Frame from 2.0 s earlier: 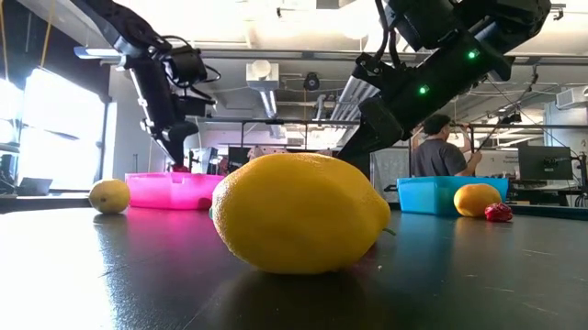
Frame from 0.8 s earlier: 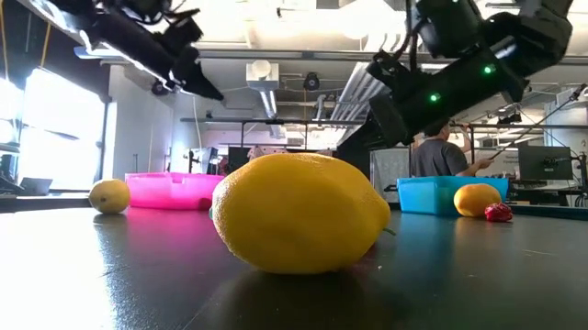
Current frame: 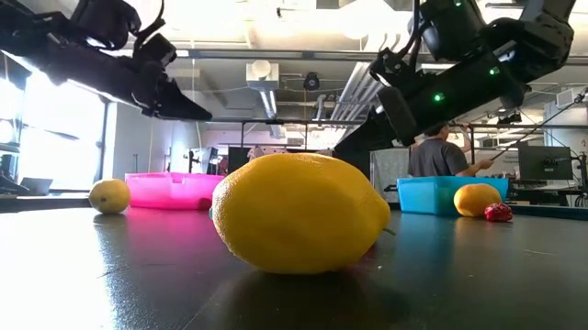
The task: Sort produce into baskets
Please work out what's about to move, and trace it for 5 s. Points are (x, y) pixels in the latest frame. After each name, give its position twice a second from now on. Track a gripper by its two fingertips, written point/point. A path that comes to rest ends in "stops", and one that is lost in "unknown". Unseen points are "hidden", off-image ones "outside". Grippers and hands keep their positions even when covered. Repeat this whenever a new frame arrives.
orange: (477, 200) (477, 200) (477, 200) (477, 200) (477, 200) (477, 200) (479, 200) (469, 195) (475, 198) (482, 200) (493, 200)
wrinkled red pepper: (498, 213) (498, 213) (498, 213) (498, 213) (498, 213) (498, 213) (498, 213) (503, 214) (509, 214) (515, 214) (521, 214)
left gripper: (212, 117)/(210, 115) (214, 107)/(211, 104) (218, 108)/(215, 106) (224, 120)/(221, 118) (225, 126)/(223, 123) (224, 130)/(221, 127) (224, 129)/(221, 126) (224, 130)/(221, 127) (222, 135)/(219, 132) (220, 139)/(217, 137) (218, 142)/(215, 140)
right gripper: (333, 150)/(335, 148) (331, 146)/(334, 144) (354, 152)/(356, 150) (417, 163)/(417, 161) (471, 177)/(462, 170) (484, 196)/(463, 179) (488, 204)/(470, 189) (477, 184)/(467, 178) (476, 182)/(458, 175) (475, 180)/(450, 172) (498, 195)/(463, 186)

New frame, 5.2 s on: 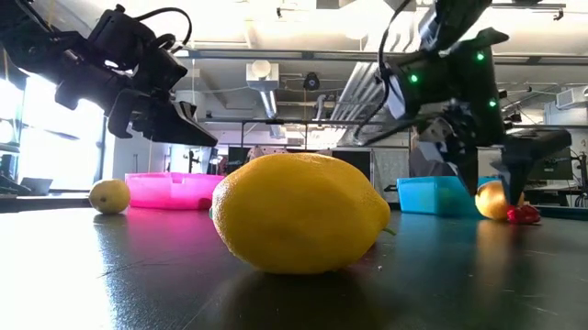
orange: (499, 200) (499, 200) (498, 201) (493, 200) (465, 164) (458, 146) (464, 160) (470, 175) hidden hidden hidden
right gripper: (514, 205)/(473, 196) (492, 190)/(474, 185) (497, 186)/(481, 177) (509, 203)/(482, 185) (472, 172)/(460, 160) (453, 153)/(464, 144) (455, 165)/(473, 157) (457, 180)/(480, 171) (451, 182)/(475, 174) (437, 166)/(450, 161) (402, 144)/(407, 141)

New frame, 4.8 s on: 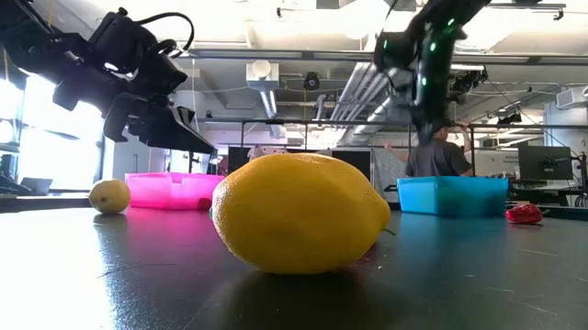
red pepper with green stem: (356, 239) (356, 239) (356, 239) (356, 239) hidden (260, 156) (250, 138) (243, 127) (248, 126) (197, 138) (177, 163)
left gripper: (214, 151)/(212, 148) (214, 150)/(212, 147) (217, 144)/(215, 141) (220, 137)/(219, 134) (221, 137)/(220, 134) (219, 132)/(215, 132) (228, 130)/(224, 125) (238, 124)/(236, 120) (243, 123)/(241, 119) (196, 138)/(198, 135) (176, 163)/(180, 159)
right gripper: (424, 144)/(428, 140) (370, 143)/(375, 143) (361, 168)/(362, 162) (364, 200)/(358, 186) (362, 238)/(355, 232) (292, 181)/(289, 177) (255, 147)/(253, 143) (246, 138)/(244, 134) (261, 139)/(258, 133) (277, 142)/(274, 137) (280, 143)/(277, 138)

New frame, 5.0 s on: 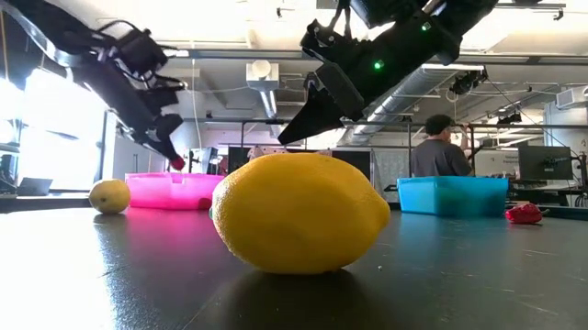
left gripper: (176, 163)/(180, 159) (186, 169)/(191, 166) (193, 172)/(198, 169) (199, 162)/(202, 159) (203, 133)/(201, 130) (204, 118)/(201, 115) (203, 120)/(200, 118) (200, 126)/(197, 126) (198, 126)/(194, 129) (197, 132)/(193, 133) (195, 134)/(191, 136)
right gripper: (280, 143)/(277, 138) (280, 143)/(277, 138) (280, 142)/(277, 138) (299, 146)/(296, 142) (347, 156)/(344, 151) (386, 140)/(379, 131) (484, 126)/(477, 118) outside outside outside (548, 125)/(542, 119)

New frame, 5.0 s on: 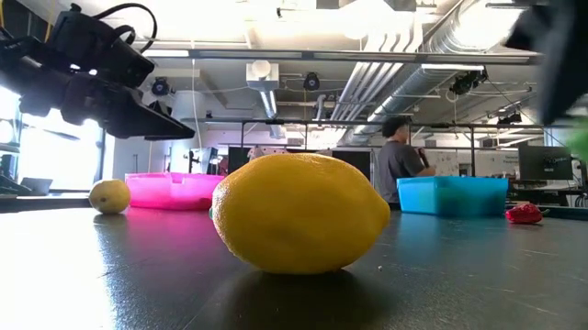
green pepper: (582, 141) (331, 134) (230, 92) (198, 72) (193, 59) (191, 59) (188, 59) (183, 59) (115, 25) hidden hidden
left gripper: (195, 134)/(191, 136) (189, 127)/(182, 132) (177, 101)/(180, 111) (167, 66)/(188, 85) (172, 65)/(195, 86) (181, 66)/(207, 87) (182, 65)/(201, 80) (179, 69)/(191, 79) (103, 43)/(128, 39) outside outside
right gripper: (548, 125)/(542, 119) (317, 107)/(313, 101) (229, 66)/(228, 62) (199, 45)/(199, 41) (194, 32)/(194, 27) (194, 32)/(194, 28) (193, 29)/(196, 29) (194, 15)/(206, 29) (214, 11)/(232, 28) (226, 37)/(245, 50) (231, 56)/(250, 66)

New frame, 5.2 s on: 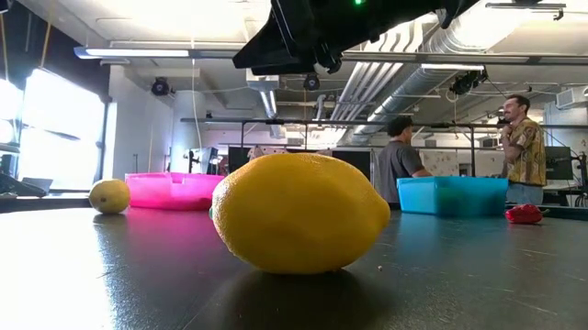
pale yellow lemon: (109, 196) (109, 196) (109, 196) (109, 196) (109, 196) (114, 196) (115, 196) (125, 181) (143, 155) (161, 129) (220, 77)
left gripper: outside outside outside (48, 126)/(67, 138) (65, 154)/(106, 168) (84, 188)/(129, 184) (95, 198)/(136, 189) (107, 181)/(144, 172) (127, 148)/(160, 139) (147, 115)/(176, 106) (204, 60)/(197, 75)
right gripper: (232, 61)/(252, 72) (234, 64)/(253, 75) (236, 70)/(255, 80) (240, 80)/(259, 88) (244, 88)/(262, 95) (245, 91)/(263, 97) (245, 91)/(263, 97) (247, 90)/(265, 95) (252, 88)/(268, 92) (256, 86)/(272, 89) (243, 62)/(261, 70)

